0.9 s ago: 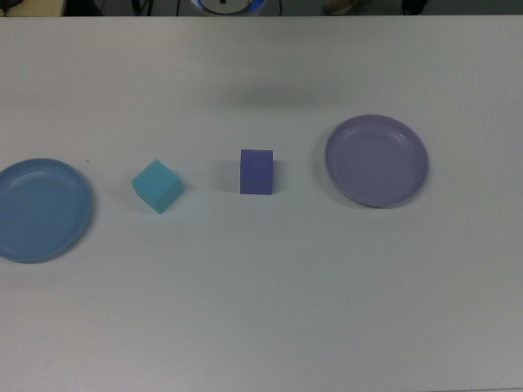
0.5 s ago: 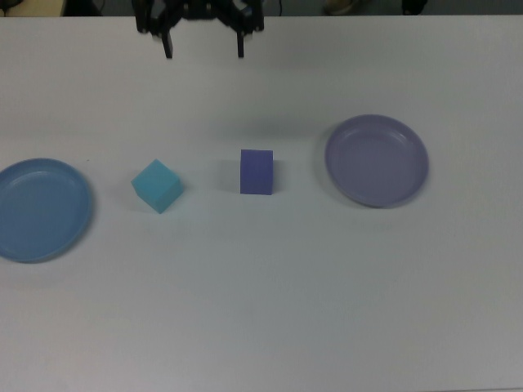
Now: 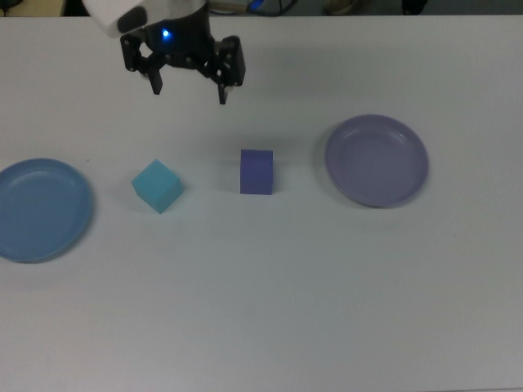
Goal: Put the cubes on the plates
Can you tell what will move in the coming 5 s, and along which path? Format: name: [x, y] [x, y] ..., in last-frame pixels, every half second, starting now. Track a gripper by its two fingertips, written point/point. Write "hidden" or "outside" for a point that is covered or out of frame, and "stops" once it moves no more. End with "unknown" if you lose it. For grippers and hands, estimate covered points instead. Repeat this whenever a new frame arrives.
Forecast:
cyan cube: [158, 186] [158, 186] [158, 186] [158, 186] [158, 186] [158, 186] [132, 194] [74, 180] [22, 169] [23, 193] [24, 203]
gripper: [160, 91]/[220, 100] [135, 99]/[183, 121] [132, 128]/[169, 154] [124, 155]/[158, 181] [131, 160]/[165, 186] [151, 174]/[184, 198] [118, 185]/[138, 201] [59, 172]/[79, 189] [7, 158]/[24, 176] [9, 174]/[29, 197] [48, 185]/[82, 212]

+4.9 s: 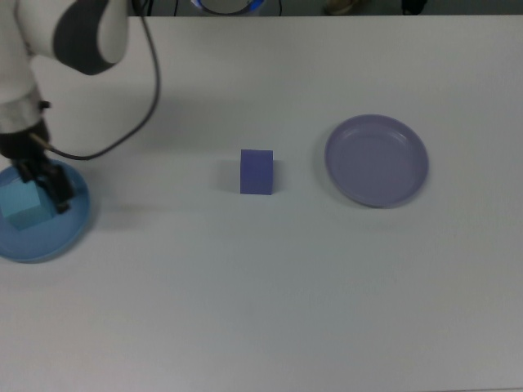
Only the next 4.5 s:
purple cube: [257, 171] [257, 171] [257, 171] [257, 171] [305, 156] [361, 142] [384, 148] [382, 156] stops
gripper: [24, 181]/[55, 209] [186, 180]/[233, 194] [235, 171]/[282, 178] [232, 170]/[277, 176] [260, 166]/[291, 169] [360, 132]/[391, 133] [359, 137]/[399, 139] [332, 111]/[382, 121] [242, 58]/[300, 67] [192, 53]/[251, 64]

